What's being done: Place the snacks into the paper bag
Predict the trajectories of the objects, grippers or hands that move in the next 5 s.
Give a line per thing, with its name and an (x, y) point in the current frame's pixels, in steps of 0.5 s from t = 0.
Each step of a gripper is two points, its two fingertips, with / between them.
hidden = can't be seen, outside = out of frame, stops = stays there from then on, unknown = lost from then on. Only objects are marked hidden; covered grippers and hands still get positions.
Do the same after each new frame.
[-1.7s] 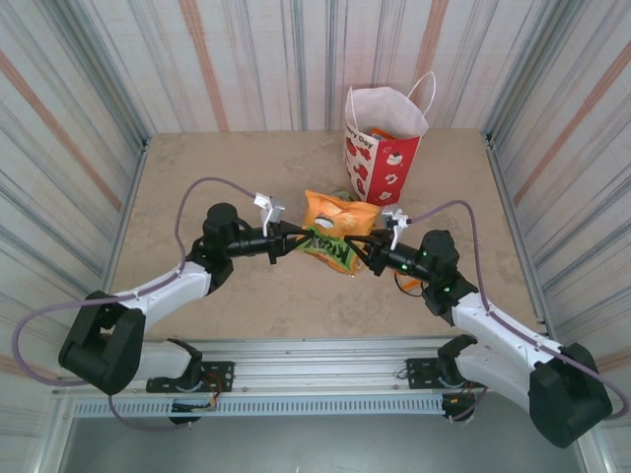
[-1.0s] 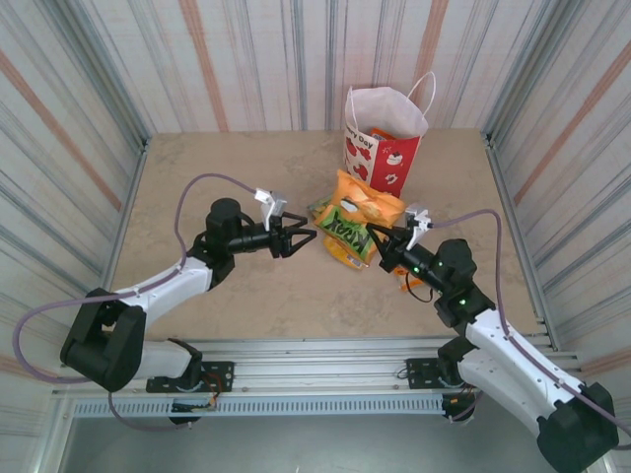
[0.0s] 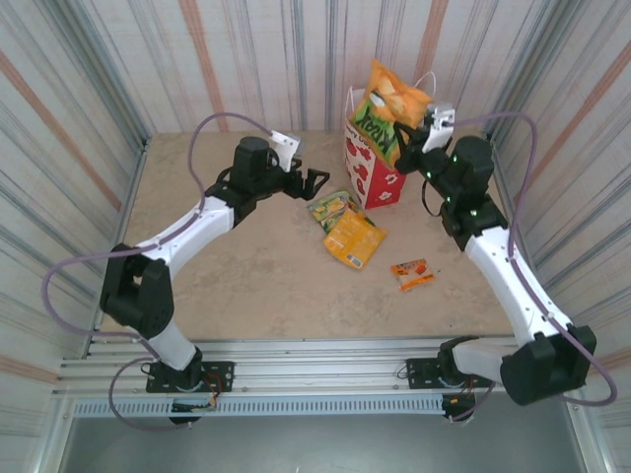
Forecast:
orange and green chip bag: (388, 112) (390, 100) (388, 108) (384, 132) (383, 132) (381, 134) (379, 137) hidden hidden hidden hidden
robot's left gripper: (302, 164)/(327, 176) (307, 140)/(332, 151) (302, 140)/(327, 149) (306, 159)/(330, 167) (309, 171)/(333, 179) (311, 154)/(335, 160) (310, 155)/(335, 161) (307, 159)/(332, 164) (306, 166)/(331, 172) (305, 198)/(328, 201) (305, 231)/(326, 230)
robot's right gripper: (396, 125)/(396, 125) (403, 77)/(403, 77) (388, 98)/(401, 96) (393, 109)/(411, 105) (390, 122)/(409, 117) (377, 110)/(393, 108) (370, 137)/(378, 138) (360, 145)/(371, 144) (365, 111)/(382, 108) (376, 140)/(394, 136) (380, 202)/(397, 200)

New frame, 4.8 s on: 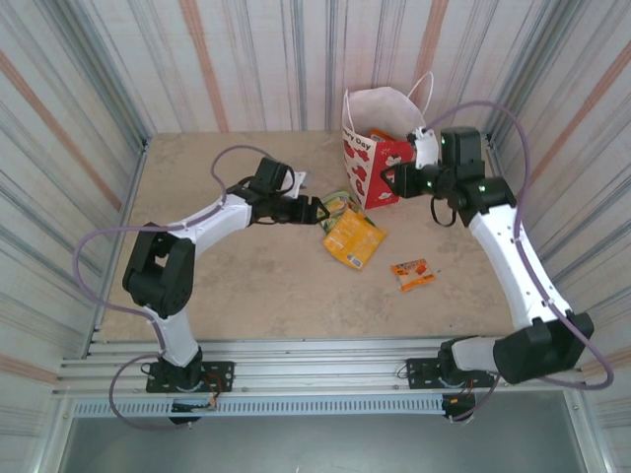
yellow snack pouch: (354, 238) (354, 238) (354, 238) (354, 242) (354, 246) (352, 256) (349, 266) (352, 259) (364, 222) (387, 138) (391, 82)
robot's left gripper: (306, 216)/(328, 216) (311, 234)/(330, 233) (323, 248)/(338, 248) (334, 249)/(337, 249) (336, 247)/(337, 248) (324, 256)/(324, 256) (321, 260)/(321, 260) (321, 248)/(322, 248) (306, 198)/(325, 231) (291, 186)/(318, 209) (299, 180)/(325, 204)
robot's right gripper: (382, 175)/(399, 172) (371, 228)/(386, 227) (360, 244)/(374, 244) (360, 249)/(373, 248) (370, 234)/(387, 229) (374, 244)/(391, 230) (360, 263)/(373, 243) (360, 259)/(362, 256) (376, 226)/(377, 225) (403, 136)/(405, 136) (399, 87)/(401, 86)

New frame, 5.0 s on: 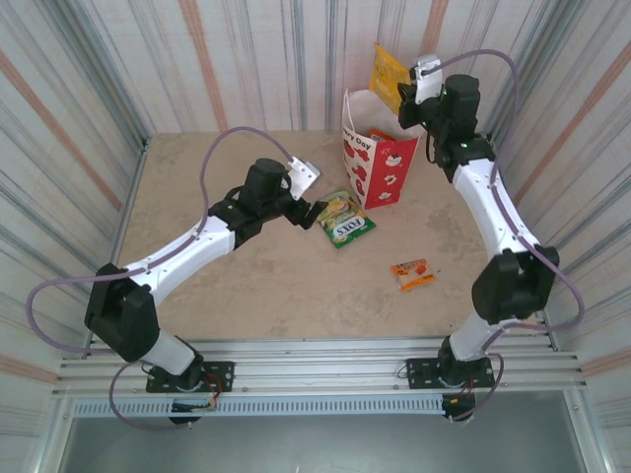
yellow snack pouch: (391, 82) (388, 97) (388, 114) (387, 132) stops
green Fox's candy bag: (341, 218) (341, 218) (341, 218) (341, 218) (341, 218) (341, 218) (343, 219) (350, 223) (356, 227) stops
robot's left gripper: (299, 180)/(325, 204) (296, 182)/(321, 205) (301, 184)/(326, 206) (297, 198)/(324, 210) (300, 199)/(323, 204) (306, 196)/(325, 199) (313, 199)/(328, 201) (324, 221)/(337, 223) (320, 212)/(333, 213) (323, 219)/(336, 219) (334, 222)/(344, 222)
robot's right gripper: (400, 87)/(401, 86) (392, 100)/(395, 99) (382, 112)/(394, 106) (377, 159)/(390, 153) (361, 221)/(372, 221) (356, 226)/(367, 231) (355, 226)/(367, 234) (365, 229)/(377, 237) (378, 224)/(390, 234) (374, 226)/(385, 234) (368, 225)/(374, 230)

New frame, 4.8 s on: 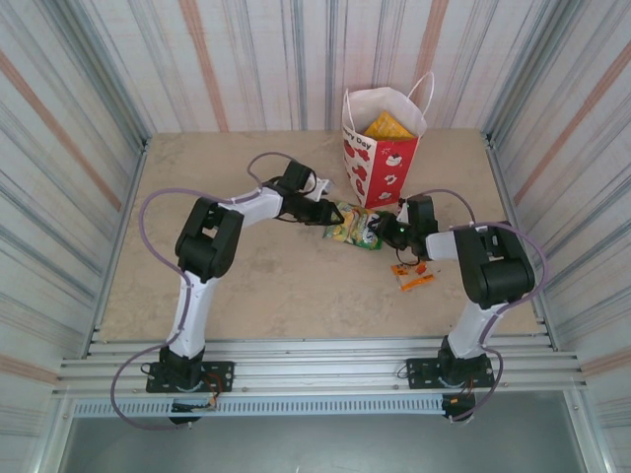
green Fox's candy bag: (355, 226) (354, 226) (352, 226) (357, 226) (358, 242) (355, 233) (367, 209) (378, 208) (397, 160) (410, 107) (394, 116)
robot's left gripper: (331, 222)/(343, 222) (339, 221)/(342, 221) (337, 219)/(338, 220) (338, 218)/(339, 220) (340, 230)/(340, 233) (336, 223)/(337, 226) (339, 200)/(340, 203) (349, 197)/(350, 200) (328, 173)/(339, 189) (312, 159)/(329, 173) (304, 166)/(321, 179)
robot's right gripper: (368, 225)/(376, 230) (366, 226)/(374, 232) (372, 220)/(387, 222) (378, 225)/(396, 216) (373, 235)/(390, 217) (381, 235)/(400, 214) (382, 227)/(396, 210) (375, 214)/(379, 208) (399, 164)/(403, 162) (411, 110)/(416, 109) (397, 99)/(404, 97)

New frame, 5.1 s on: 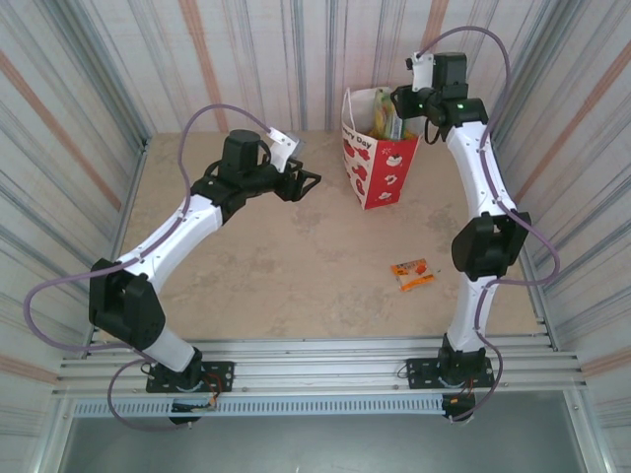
green Fox's candy bag: (389, 118) (388, 131) stops
small orange snack packet: (413, 274) (413, 274) (413, 274) (413, 274) (413, 274) (413, 274) (412, 272) (418, 258) (425, 213) (425, 159) (419, 122)
robot's left gripper: (302, 166)/(319, 179) (302, 170)/(319, 183) (334, 205)/(347, 217) (356, 233)/(367, 242) (375, 242)/(384, 248) (386, 251)/(394, 256) (384, 252)/(392, 257) (373, 234)/(383, 240) (346, 221)/(357, 227) (330, 209)/(341, 214) (321, 178)/(332, 183)
robot's right gripper: (392, 97)/(406, 95) (391, 115)/(408, 111) (414, 185)/(430, 186) (420, 245)/(431, 254) (418, 268)/(429, 281) (425, 268)/(436, 282) (425, 271)/(426, 272) (434, 255)/(435, 256) (442, 209)/(444, 210) (443, 152)/(444, 152) (437, 114)/(439, 115)

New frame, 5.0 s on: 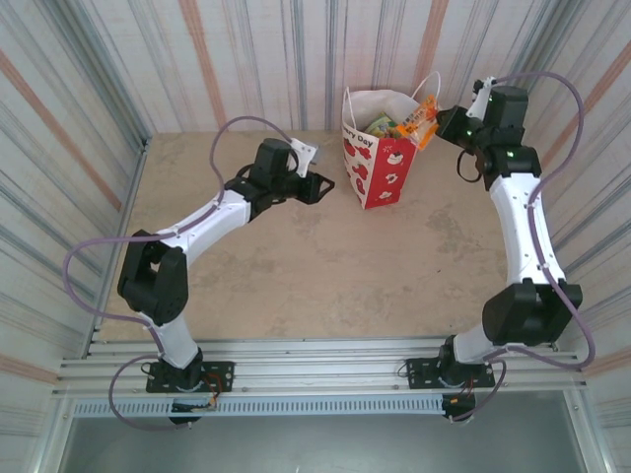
green Fox's candy bag: (388, 131) (388, 131) (388, 131) (388, 131) (388, 131) (388, 131) (388, 133) (375, 157) (344, 190) (323, 211) (319, 215)
small orange snack packet: (420, 122) (411, 113) (395, 99) (384, 128) (384, 128) (384, 128) (384, 130) (372, 156) (338, 189) (318, 215) (314, 221)
red and white paper bag: (383, 148) (383, 148) (383, 148) (383, 148) (383, 148) (383, 148) (383, 148) (370, 172) (338, 203) (318, 221) (314, 225)
robot's left gripper: (321, 181)/(333, 185) (321, 166)/(332, 170) (321, 158)/(333, 162) (332, 128)/(346, 133) (349, 113)/(362, 114) (365, 108)/(365, 108) (362, 109)/(362, 109) (347, 124)/(347, 124) (305, 163)/(306, 163) (256, 190)/(280, 205) (205, 223)/(242, 235)
robot's right gripper: (438, 116)/(440, 117) (428, 107)/(429, 108) (411, 91)/(413, 92) (393, 93)/(409, 100) (431, 91)/(449, 98) (438, 85)/(455, 92) (432, 86)/(433, 86) (418, 98)/(419, 98) (375, 143)/(375, 143) (343, 174)/(362, 168) (375, 188)/(401, 181)

